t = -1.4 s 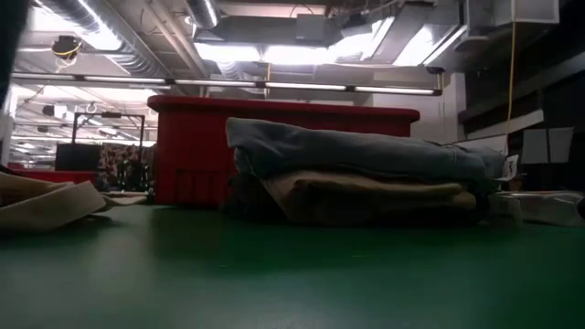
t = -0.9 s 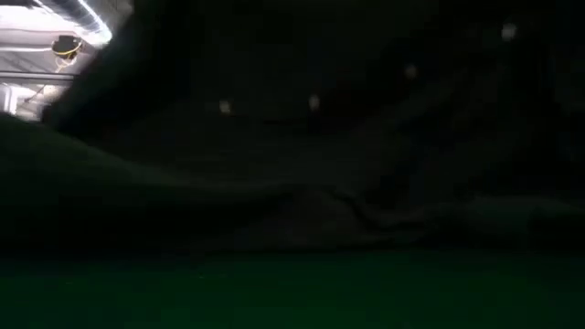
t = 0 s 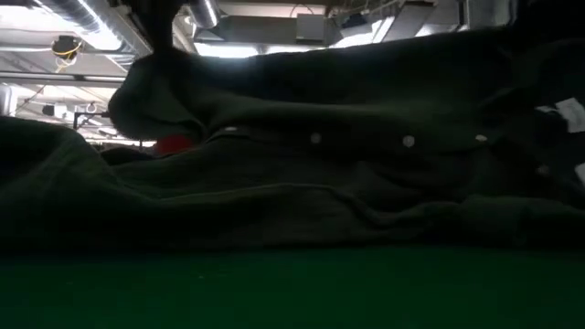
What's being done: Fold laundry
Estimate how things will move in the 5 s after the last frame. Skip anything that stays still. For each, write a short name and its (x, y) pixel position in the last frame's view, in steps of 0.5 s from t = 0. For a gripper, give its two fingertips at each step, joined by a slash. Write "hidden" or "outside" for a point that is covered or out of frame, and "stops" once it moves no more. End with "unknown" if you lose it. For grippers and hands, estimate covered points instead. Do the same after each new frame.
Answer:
dark green button-up shirt: (315, 155) (312, 165) (308, 175) (306, 182) stops
left gripper: (159, 55)/(166, 55) (164, 67)/(170, 66) (168, 79)/(174, 77) (166, 81)/(173, 79) outside outside outside (0, 187)/(11, 174) (12, 212)/(39, 195) (29, 229)/(64, 208) (15, 237)/(42, 217)
right gripper: (523, 33)/(532, 33) (505, 57)/(514, 57) (486, 82)/(497, 82) (473, 101)/(492, 98) (476, 90)/(500, 82) (482, 64)/(503, 53) (510, 89)/(533, 83) (541, 136)/(567, 143) (552, 160)/(580, 171) (553, 169)/(581, 179) (559, 197)/(581, 200)

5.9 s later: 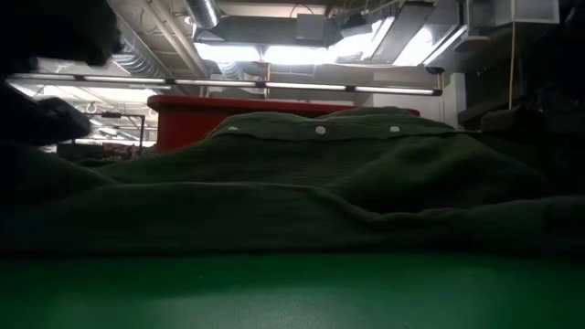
dark green button-up shirt: (306, 187) (295, 142) (292, 112) (292, 131) (292, 183) (295, 211) (302, 203) (297, 210) (297, 210) (293, 216) (292, 221)
right gripper: (569, 201)/(580, 203) outside outside outside outside outside (498, 59)/(516, 50) outside outside outside outside

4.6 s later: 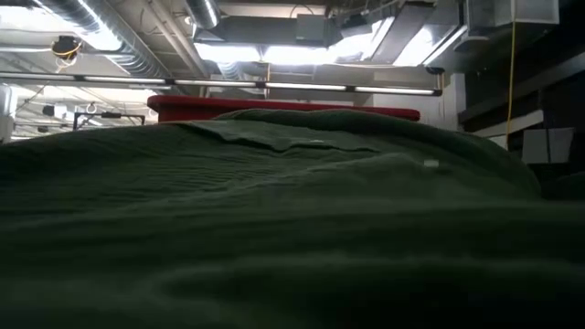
left gripper: outside outside outside outside outside outside outside (166, 46)/(194, 32) (179, 53)/(210, 42) (164, 86)/(190, 77) (148, 118)/(171, 111)
right gripper: outside outside outside outside outside outside (453, 60)/(471, 55) (400, 119)/(409, 117) (400, 137)/(413, 135) (401, 132)/(412, 130) (402, 126)/(410, 126)

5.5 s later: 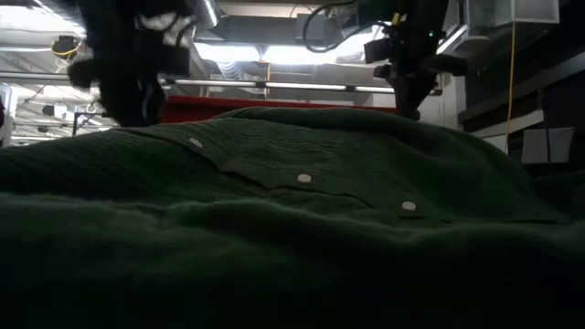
dark green button-up shirt: (292, 222) (292, 221) (292, 221) (292, 220) (294, 222) (294, 222) (295, 220) (296, 218) (297, 216) (297, 209) (297, 203)
left gripper: (133, 151)/(151, 146) (133, 156)/(149, 152) (133, 162)/(147, 158) (133, 164)/(146, 160) (149, 163)/(159, 159) (146, 161)/(155, 158) (147, 139)/(155, 136) (148, 116)/(155, 114) (149, 94)/(155, 92) (108, 82)/(116, 80) (68, 70)/(76, 69)
right gripper: (402, 121)/(409, 121) (400, 118)/(407, 118) (398, 115)/(405, 115) (398, 113)/(404, 113) (421, 115)/(427, 115) (426, 115)/(432, 115) (432, 105)/(439, 105) (439, 94)/(445, 94) (445, 84)/(452, 84) (484, 75)/(492, 75) (524, 66)/(532, 66)

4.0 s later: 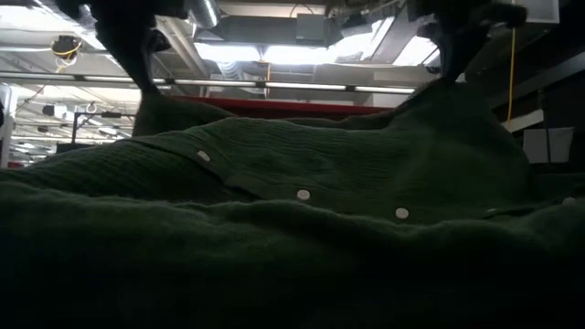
dark green button-up shirt: (297, 216) (297, 209) (297, 203) (297, 196) (292, 226) stops
left gripper: (149, 94)/(155, 92) (108, 82)/(116, 80) (68, 70)/(76, 69) (27, 58)/(37, 57) (29, 63)/(40, 61) (88, 72)/(96, 70) outside outside outside outside outside
right gripper: (445, 84)/(452, 84) (484, 75)/(492, 75) (524, 66)/(532, 66) (563, 57)/(572, 57) (552, 69)/(580, 68) (507, 77)/(548, 71) outside outside outside outside outside

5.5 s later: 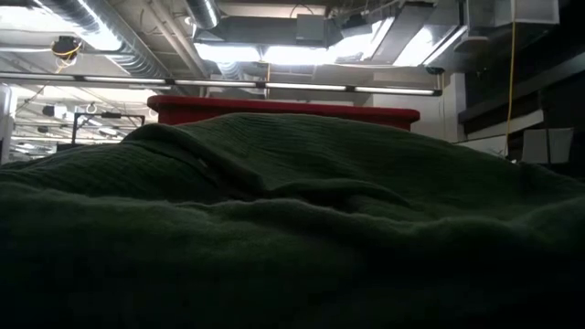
dark green button-up shirt: (292, 226) (292, 226) (292, 163) (292, 150) (292, 146) (292, 161) (292, 175) (292, 185) (292, 218) stops
left gripper: outside outside outside outside outside outside (32, 91)/(44, 90) (50, 94)/(62, 91) (75, 104)/(88, 101) (80, 104)/(92, 102) (80, 103)/(92, 101)
right gripper: outside outside outside outside outside outside (574, 114)/(583, 114) (574, 123)/(583, 123) (574, 146)/(583, 144) (537, 152)/(576, 147) (512, 154)/(569, 146)

